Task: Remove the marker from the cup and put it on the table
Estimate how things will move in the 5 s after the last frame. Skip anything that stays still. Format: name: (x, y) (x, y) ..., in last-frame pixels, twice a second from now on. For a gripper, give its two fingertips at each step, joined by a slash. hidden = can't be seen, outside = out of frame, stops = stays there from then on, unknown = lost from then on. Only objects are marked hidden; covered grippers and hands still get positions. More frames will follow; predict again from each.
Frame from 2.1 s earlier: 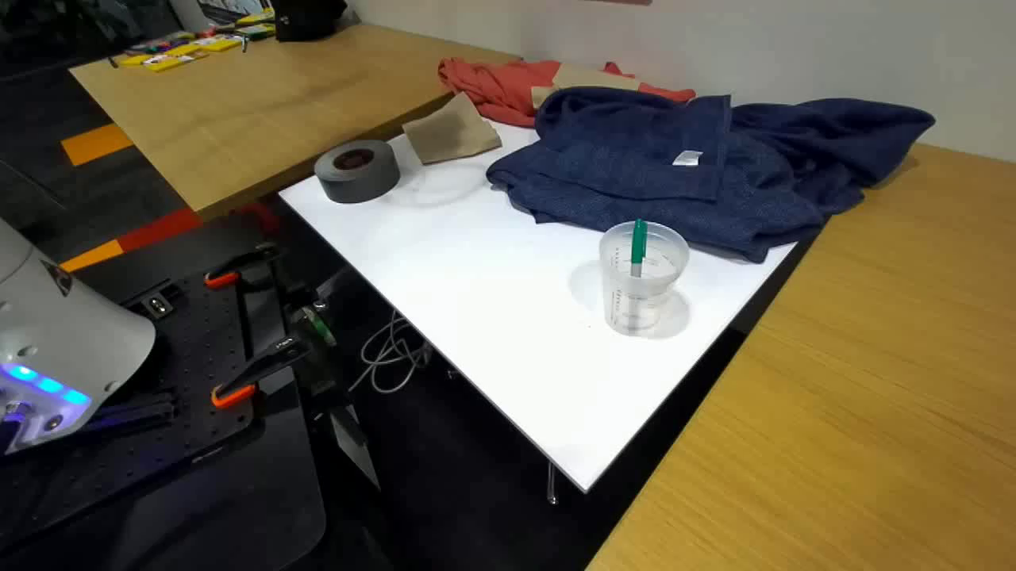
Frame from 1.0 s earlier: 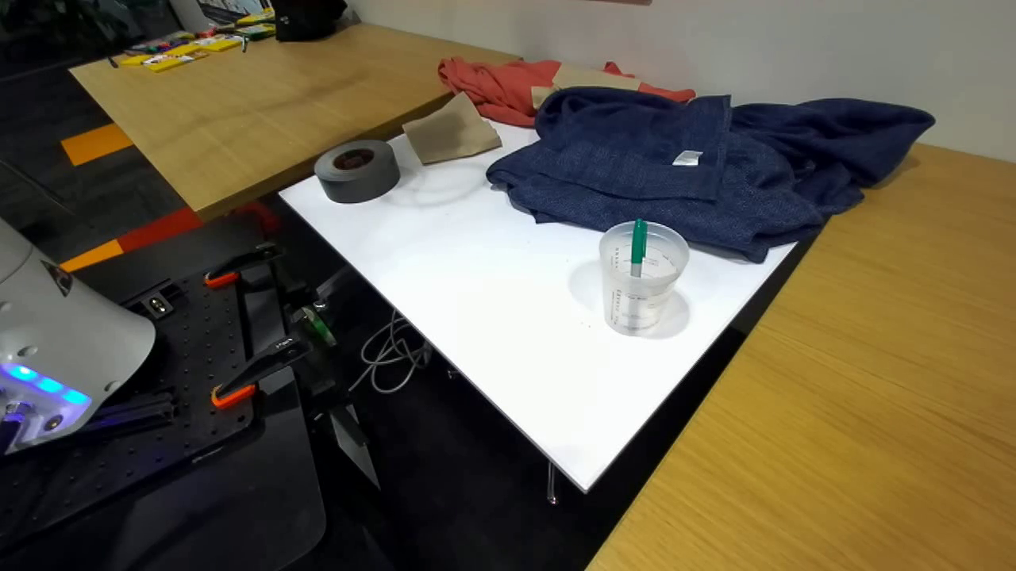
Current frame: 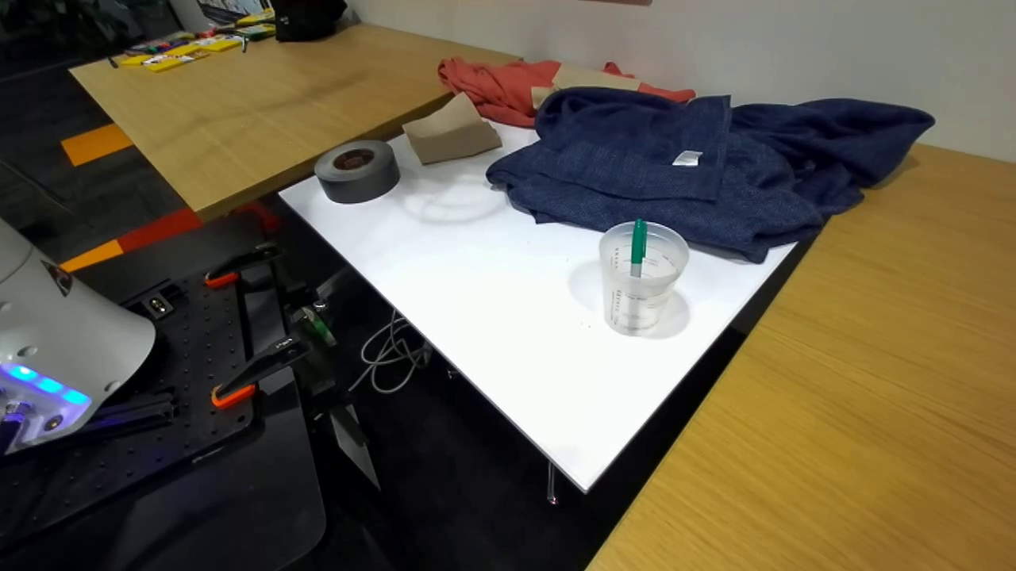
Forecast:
gripper: outside outside outside (445, 13)/outside (453, 19)/outside (472, 39)/(553, 10) (526, 97)/(613, 73) (569, 156)/(655, 133) (581, 188)/(670, 169) (601, 207)/(654, 197) (617, 227)/(657, 220)

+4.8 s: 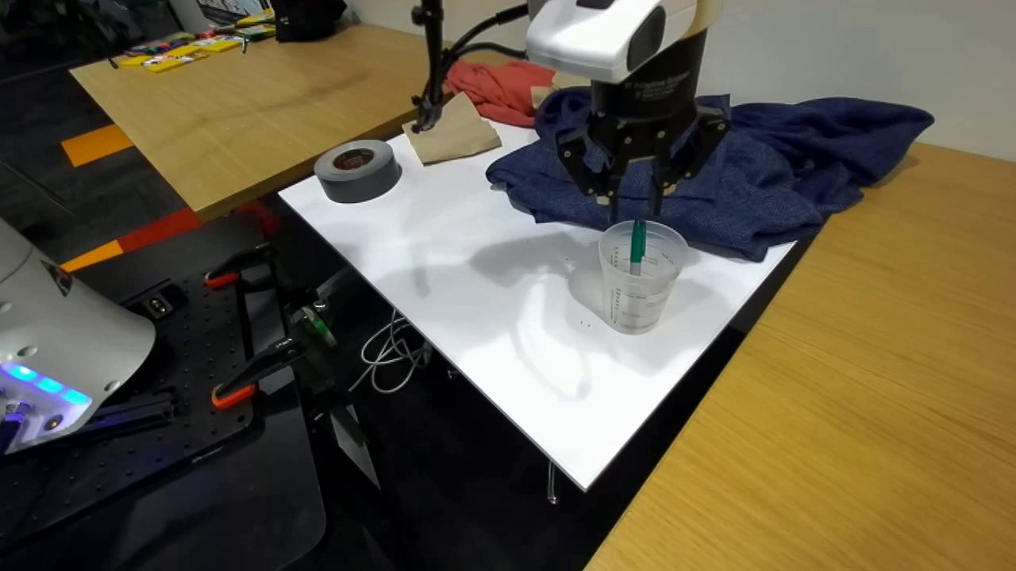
green-capped marker: (635, 274) (635, 274) (635, 274) (637, 276) (641, 279) (635, 232) (628, 178) (578, 129) (499, 138) (493, 185) (498, 215)
gripper: (615, 218)/(653, 211) (619, 238)/(659, 232) (628, 247)/(663, 243) (626, 250)/(660, 245) (634, 250)/(647, 249) (649, 244)/(662, 242) (649, 157)/(664, 153) (558, 85)/(571, 79) (474, 103)/(483, 97) (465, 157)/(472, 152) (487, 208)/(493, 202)

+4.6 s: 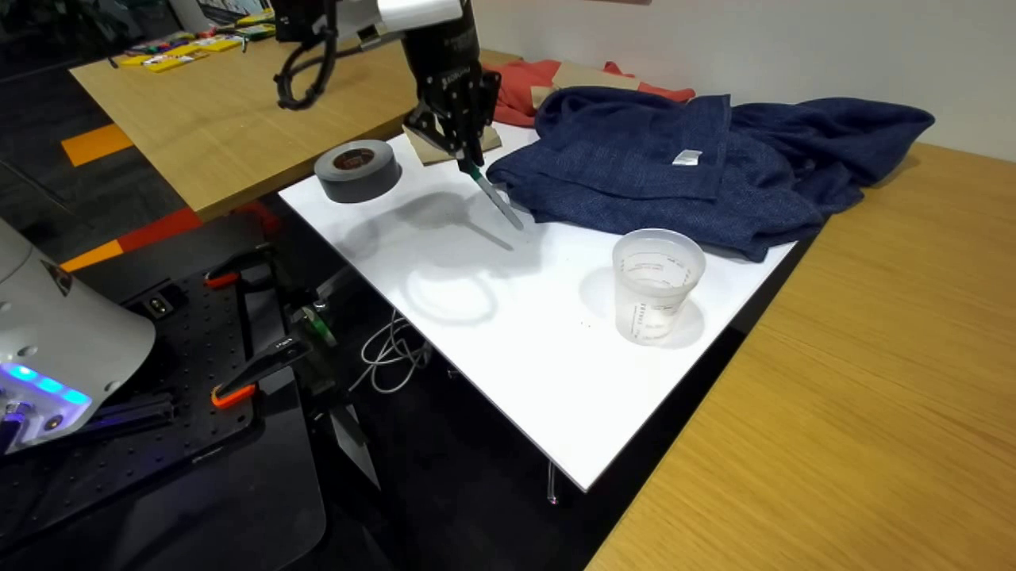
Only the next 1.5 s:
green-capped marker: (494, 195) (499, 220) (505, 245) (510, 268)
gripper: (470, 170)/(477, 164) (489, 213)/(496, 207) (484, 214)/(507, 192) (478, 212)/(514, 178)

